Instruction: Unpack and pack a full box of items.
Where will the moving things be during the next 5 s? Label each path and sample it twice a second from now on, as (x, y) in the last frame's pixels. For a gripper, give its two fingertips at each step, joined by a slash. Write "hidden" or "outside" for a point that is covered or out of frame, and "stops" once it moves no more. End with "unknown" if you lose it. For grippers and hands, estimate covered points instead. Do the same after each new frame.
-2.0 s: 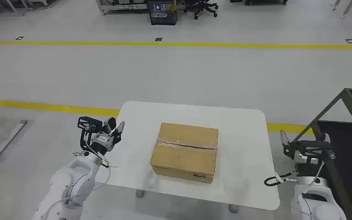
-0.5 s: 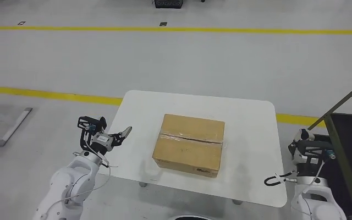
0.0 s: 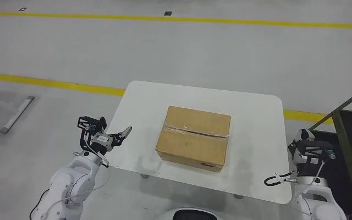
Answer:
clear packing tape strip: (196, 133) (196, 131) (196, 131) (196, 131) (196, 131) (197, 131) (199, 131) (196, 130) (194, 129) (185, 118) (185, 117)
left gripper: (103, 117)/(131, 127) (103, 117)/(131, 126) (103, 117)/(131, 126) (103, 117)/(131, 126) (103, 117)/(131, 126) (103, 117)/(131, 126) (103, 117)/(131, 126) (103, 117)/(131, 126) (103, 117)/(131, 126) (103, 117)/(132, 127) (120, 119)/(147, 134)
right gripper: (301, 130)/(305, 130) (288, 139)/(292, 137) (255, 147)/(259, 147) (246, 145)/(247, 149) (236, 135)/(235, 144) (230, 133)/(230, 139) (232, 130)/(231, 134) (221, 117)/(221, 122) (219, 114)/(218, 119) (196, 96)/(195, 101) (196, 96)/(195, 101)

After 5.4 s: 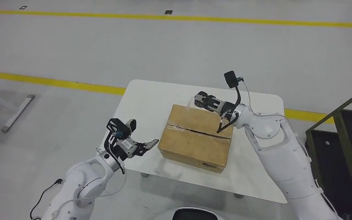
clear packing tape strip: (184, 117) (185, 117) (184, 117) (183, 117) (182, 118) (179, 118) (170, 118) (162, 119) (158, 119) (155, 120) (152, 122)
left gripper: (134, 120)/(158, 140) (160, 119)/(181, 140) (162, 120)/(184, 141) (174, 119)/(194, 139) (179, 116)/(194, 130) (180, 117)/(182, 119) (167, 113)/(169, 115) (154, 108)/(157, 111) (141, 105)/(155, 109) (144, 117)/(149, 115) (142, 120)/(146, 119)
right gripper: (195, 97)/(195, 102) (196, 96)/(195, 101) (195, 98)/(195, 103) (194, 97)/(194, 102) (193, 98)/(192, 103) (193, 100)/(193, 105) (199, 104)/(199, 111) (204, 108)/(205, 116) (201, 121)/(201, 126) (200, 124)/(200, 129) (200, 125)/(200, 130)

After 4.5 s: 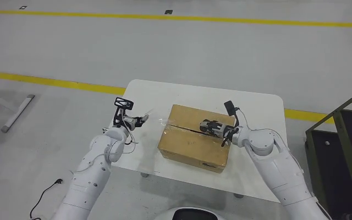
clear packing tape strip: (155, 120) (152, 122) (151, 125) (149, 126) (143, 126) (149, 138) (154, 150) (154, 156) (154, 155) (153, 153) (153, 150)
left gripper: (144, 117)/(149, 115) (142, 120)/(146, 119) (140, 124)/(144, 125) (137, 126)/(142, 126) (131, 124)/(135, 124) (119, 118)/(124, 118) (134, 116)/(150, 123) (150, 117)/(167, 129) (160, 117)/(177, 132) (169, 116)/(185, 135) (175, 116)/(191, 138)
right gripper: (200, 124)/(200, 129) (200, 125)/(200, 130) (201, 126)/(201, 131) (199, 127)/(199, 132) (199, 128)/(199, 133) (201, 128)/(201, 133) (221, 112)/(220, 117) (247, 123)/(245, 128) (249, 124)/(247, 129) (244, 120)/(242, 125) (243, 117)/(242, 121)

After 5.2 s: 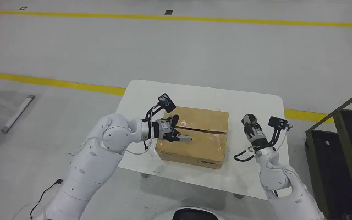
brown cardboard box: (193, 137) (193, 137) (193, 137) (193, 137) (194, 135) (197, 138) (200, 143) (199, 143) (199, 143) (199, 143) (196, 144)
left gripper: (177, 116)/(193, 139) (183, 120)/(197, 138) (183, 120)/(195, 135) (182, 121)/(192, 132) (182, 121)/(190, 130) (184, 122)/(192, 132) (186, 122)/(193, 132) (181, 115)/(191, 124) (184, 116)/(194, 126) (188, 127)/(201, 139) (186, 130)/(197, 141)
right gripper: (246, 116)/(244, 120) (252, 116)/(254, 117) (251, 117)/(254, 118) (251, 118)/(254, 118) (252, 118)/(254, 118) (256, 116)/(260, 116) (261, 116)/(265, 116) (256, 124)/(260, 124) (247, 129)/(250, 129) (242, 132)/(245, 132) (231, 140)/(234, 140)

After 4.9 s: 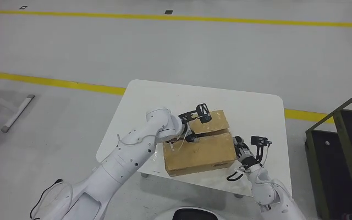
brown cardboard box: (198, 144) (189, 146) (189, 146) (187, 142) (189, 143) (192, 149) (193, 148) (193, 144) stops
left gripper: (186, 129)/(198, 141) (183, 132)/(193, 142) (180, 132)/(189, 141) (176, 129)/(186, 136) (176, 124)/(186, 132) (179, 120)/(188, 131) (177, 109)/(186, 124) (174, 96)/(184, 115) (173, 86)/(182, 109) (175, 88)/(184, 111) (180, 87)/(191, 110)
right gripper: (234, 138)/(237, 137) (224, 147)/(227, 146) (225, 144)/(228, 142) (225, 142)/(228, 140) (230, 137)/(233, 136) (238, 129)/(241, 129) (238, 128)/(242, 127) (237, 128)/(241, 127) (236, 127)/(239, 127) (235, 127)/(239, 126) (238, 125)/(242, 124)

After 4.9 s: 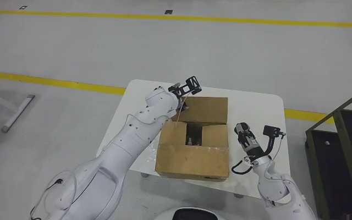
brown cardboard box: (193, 142) (193, 142) (193, 142) (193, 142) (193, 142) (193, 142) (193, 142) (193, 143) (191, 141) (190, 136) (192, 134)
left gripper: (178, 85)/(189, 108) (186, 96)/(201, 119) (193, 107)/(207, 129) (200, 118)/(214, 140) (202, 128)/(216, 149) (198, 131)/(211, 152) (197, 136)/(209, 156) (200, 141)/(209, 158) (200, 141)/(204, 152) (203, 133)/(203, 142) (212, 134)/(214, 147)
right gripper: (238, 125)/(241, 124) (241, 123)/(245, 123) (243, 127)/(246, 126) (244, 130)/(248, 129) (244, 132)/(247, 131) (242, 133)/(245, 132) (240, 134)/(244, 133) (241, 134)/(244, 133) (241, 132)/(244, 131) (241, 130)/(244, 129) (244, 128)/(247, 127)

